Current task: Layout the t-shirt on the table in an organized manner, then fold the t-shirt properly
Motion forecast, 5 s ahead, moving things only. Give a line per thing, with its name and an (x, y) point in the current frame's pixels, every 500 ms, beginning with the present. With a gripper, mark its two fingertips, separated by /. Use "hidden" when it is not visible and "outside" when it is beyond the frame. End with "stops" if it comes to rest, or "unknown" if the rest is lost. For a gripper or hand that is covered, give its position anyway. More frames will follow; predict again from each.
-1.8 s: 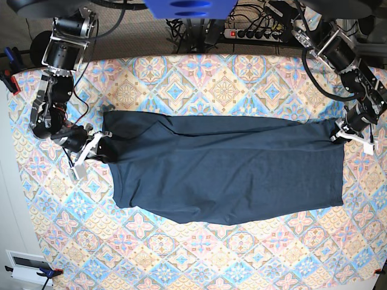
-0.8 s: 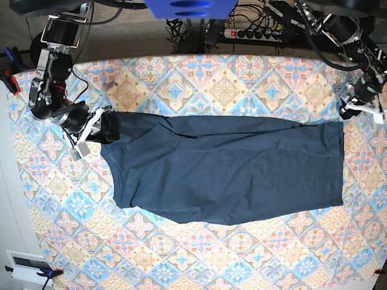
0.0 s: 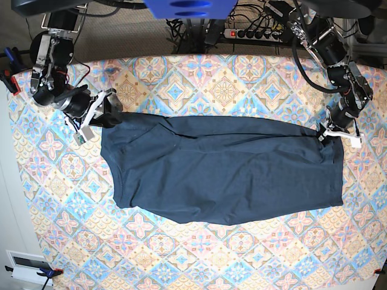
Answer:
dark blue t-shirt: (222, 166) (227, 161) (227, 160) (227, 159) (226, 159) (226, 159) (226, 159) (227, 149) (227, 133) (227, 124) (227, 119)
robot's left gripper: (320, 142)/(320, 142) (329, 135)/(328, 136) (330, 130)/(329, 130) (330, 129)/(329, 130) (330, 129)/(329, 130) (330, 129)/(329, 130) (330, 129)/(329, 130) (332, 115)/(331, 115) (343, 93)/(342, 93) (345, 85)/(345, 86) (348, 81)/(347, 81)
robot's right gripper: (119, 118)/(113, 121) (120, 105)/(112, 108) (120, 120)/(112, 122) (120, 116)/(112, 117) (109, 125)/(101, 126) (102, 126)/(94, 126) (120, 122)/(111, 124) (115, 109)/(114, 109) (107, 94)/(106, 95) (109, 77)/(109, 77) (110, 73)/(109, 73)

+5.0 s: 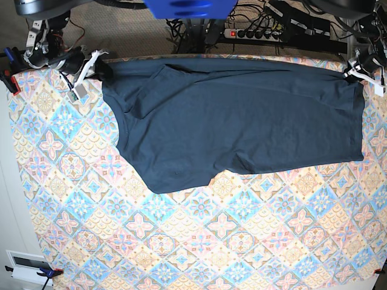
robot's left gripper: (348, 81)/(347, 81) (382, 80)/(377, 85) (382, 119)/(376, 124) (366, 144)/(357, 150) (368, 154)/(357, 163) (363, 148)/(352, 158) (363, 149)/(353, 158) (367, 146)/(356, 155) (358, 144)/(348, 151) (349, 149)/(348, 149) (357, 150)/(356, 150)
robot's right gripper: (110, 73)/(109, 73) (97, 83)/(90, 86) (107, 120)/(99, 123) (110, 128)/(103, 132) (110, 129)/(102, 132) (109, 129)/(102, 132) (109, 129)/(102, 132) (109, 129)/(102, 132) (109, 128)/(102, 132) (110, 129)/(102, 132) (119, 157)/(111, 161)

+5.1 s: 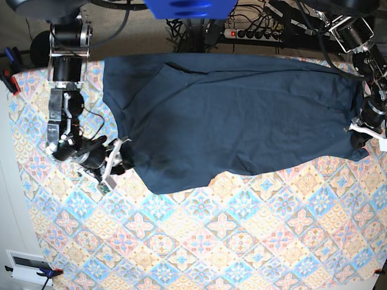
dark blue t-shirt: (226, 117) (221, 115) (221, 115) (221, 115) (219, 115) (218, 109) (213, 101) (206, 97) stops
robot's left gripper: (356, 149)/(355, 150) (352, 135)/(351, 135) (351, 136)/(350, 136) (349, 135)/(348, 135) (349, 134)/(348, 135) (349, 133)/(348, 133) (359, 119)/(358, 119) (346, 111)/(345, 111) (337, 103)/(336, 103) (365, 109)/(360, 111) (366, 113)/(362, 115)
robot's right gripper: (130, 161)/(122, 165) (139, 167)/(133, 171) (136, 163)/(129, 167) (141, 162)/(138, 164) (132, 167)/(132, 168) (117, 157)/(117, 158) (107, 143)/(106, 144) (99, 123)/(98, 124) (102, 102)/(101, 103) (91, 120)/(85, 124) (125, 157)/(119, 163)

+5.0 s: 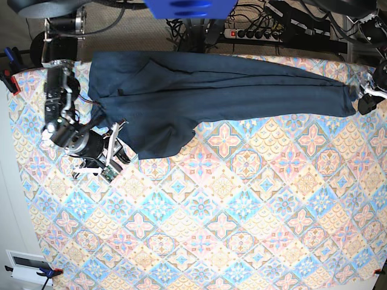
dark blue t-shirt: (204, 95) (204, 95) (204, 95) (204, 94) (203, 95) (204, 93) (207, 88) (207, 88) (207, 88) (208, 88) (212, 89)
robot's left gripper: (366, 113)/(362, 115) (366, 116)/(362, 118) (363, 114)/(358, 116) (363, 114)/(359, 116) (363, 117)/(359, 119) (363, 117)/(359, 119) (363, 117)/(359, 119) (364, 117)/(358, 119) (361, 100)/(351, 102) (345, 98)/(335, 100) (342, 106)/(341, 106)
robot's right gripper: (125, 157)/(119, 163) (143, 142)/(133, 151) (142, 155)/(132, 162) (159, 146)/(150, 154) (156, 145)/(156, 145) (127, 154)/(126, 155) (123, 99)/(123, 99) (125, 89)/(120, 93) stops

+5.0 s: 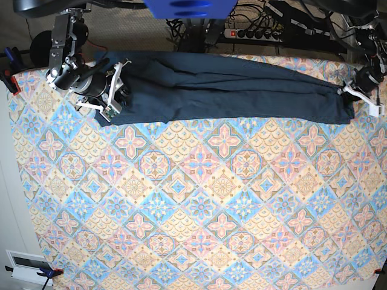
dark blue t-shirt: (212, 89) (236, 89) (218, 89) (215, 88) (212, 88) stops
robot's left gripper: (342, 106)/(341, 106) (358, 121)/(357, 121) (296, 111)/(295, 111) (271, 97)/(269, 97) (274, 96)/(273, 95) (260, 86)/(259, 85) (259, 103)/(258, 102) (283, 112)/(271, 106) (309, 110)/(296, 108) stops
robot's right gripper: (126, 90)/(119, 96) (132, 95)/(125, 101) (120, 106)/(112, 111) (109, 110)/(102, 114) (110, 109)/(102, 114) (106, 111)/(99, 115) (107, 110)/(99, 115) (107, 110)/(99, 115) (121, 97)/(113, 103) (134, 85)/(123, 91) (145, 84)/(134, 89)

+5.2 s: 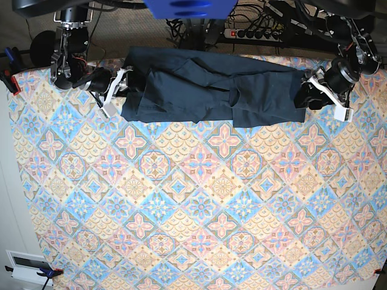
dark blue t-shirt: (211, 88) (212, 87) (189, 107) (168, 129) (167, 128) stops
robot's right gripper: (148, 83)/(138, 88) (148, 82)/(145, 83) (119, 133)/(118, 133) (97, 146)/(96, 146) (95, 143)/(85, 145) (103, 161)/(89, 167) (128, 182)/(116, 190) (125, 176)/(113, 183) (118, 170)/(117, 171) (99, 172)/(99, 172) (80, 172)/(80, 172)

